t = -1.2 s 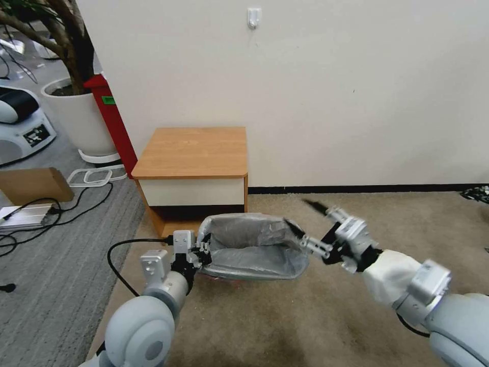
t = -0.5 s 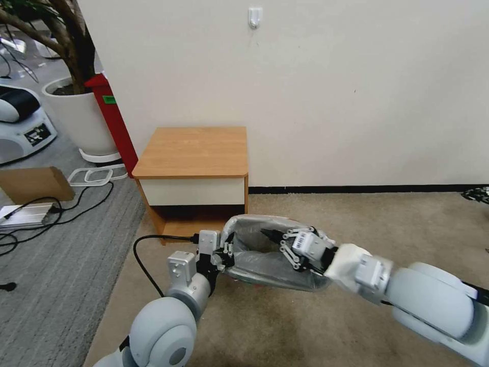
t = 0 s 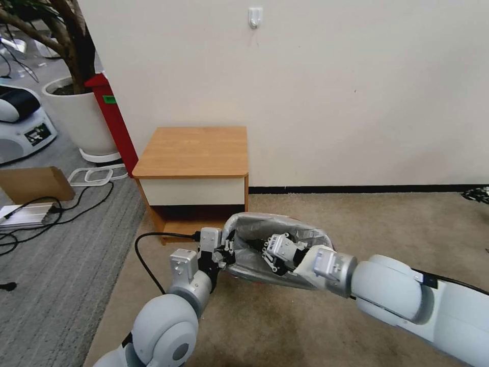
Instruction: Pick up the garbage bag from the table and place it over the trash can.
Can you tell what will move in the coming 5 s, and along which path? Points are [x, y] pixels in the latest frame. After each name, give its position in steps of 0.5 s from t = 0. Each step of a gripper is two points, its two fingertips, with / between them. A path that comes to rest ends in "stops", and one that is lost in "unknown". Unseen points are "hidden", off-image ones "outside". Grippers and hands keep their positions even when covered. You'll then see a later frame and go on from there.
trash can lined with gray garbage bag: [277, 252] [280, 248] [280, 246] [279, 245] [276, 245] [272, 245] [264, 248] [257, 254] [254, 270] [256, 291] [256, 308]
robot's left gripper: [233, 230]/[234, 230] [237, 227]/[238, 227] [237, 223]/[238, 223] [236, 223]/[237, 223] [233, 221]/[234, 221] [228, 222]/[229, 222] [225, 234]/[226, 234] [213, 243]/[214, 243] [204, 255]/[206, 255] [202, 279]/[203, 278] [214, 295]/[215, 295]
robot's right gripper: [248, 242]/[248, 242] [247, 243]/[247, 243] [243, 233]/[243, 233] [243, 230]/[243, 231] [247, 233]/[247, 233] [234, 239]/[234, 239] [243, 220]/[243, 220] [297, 178]/[289, 181] [346, 200]/[316, 201] [369, 239]/[326, 241] [372, 241]/[329, 242]

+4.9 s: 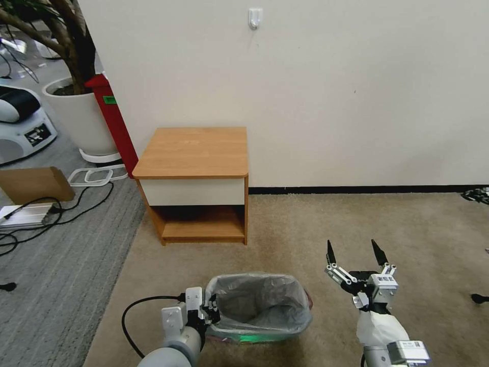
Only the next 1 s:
trash can lined with gray garbage bag: [258, 308] [251, 306] [247, 305]
robot's left gripper: [214, 295]/[216, 294] [206, 294]/[217, 293] [186, 295]/[216, 292]
robot's right gripper: [372, 242]/[329, 242] [371, 235]/[329, 236] [361, 234]/[319, 236]

